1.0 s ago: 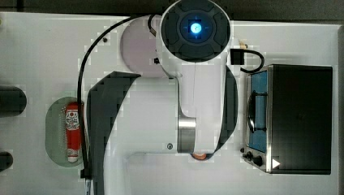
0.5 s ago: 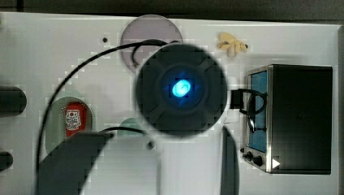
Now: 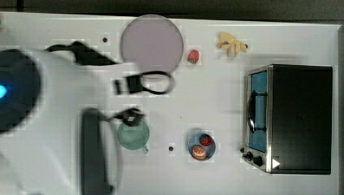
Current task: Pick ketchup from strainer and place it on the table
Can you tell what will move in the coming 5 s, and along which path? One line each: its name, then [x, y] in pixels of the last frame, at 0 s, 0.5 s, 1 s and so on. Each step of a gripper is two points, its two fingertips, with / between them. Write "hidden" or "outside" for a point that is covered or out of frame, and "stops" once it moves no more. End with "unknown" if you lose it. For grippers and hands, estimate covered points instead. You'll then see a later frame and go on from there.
red ketchup bottle: hidden [75, 131] [75, 131] [75, 131] [76, 130] [77, 130] [77, 130] [69, 126] [68, 103] [105, 78] hidden
gripper: [130, 112]/[96, 93] [73, 128]/[40, 120] [53, 131]/[22, 130] [75, 130]/[49, 128] [83, 128]/[58, 128] [87, 123]/[65, 121] [82, 122]/[66, 121] [74, 125]/[57, 121] [63, 107]/[41, 102] [150, 73]/[130, 66] [228, 84]/[211, 74]

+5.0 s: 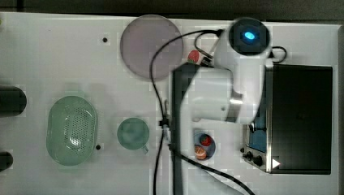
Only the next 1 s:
gripper: [230, 85]/[213, 75] [216, 102]/[199, 94] [187, 110]/[171, 105]

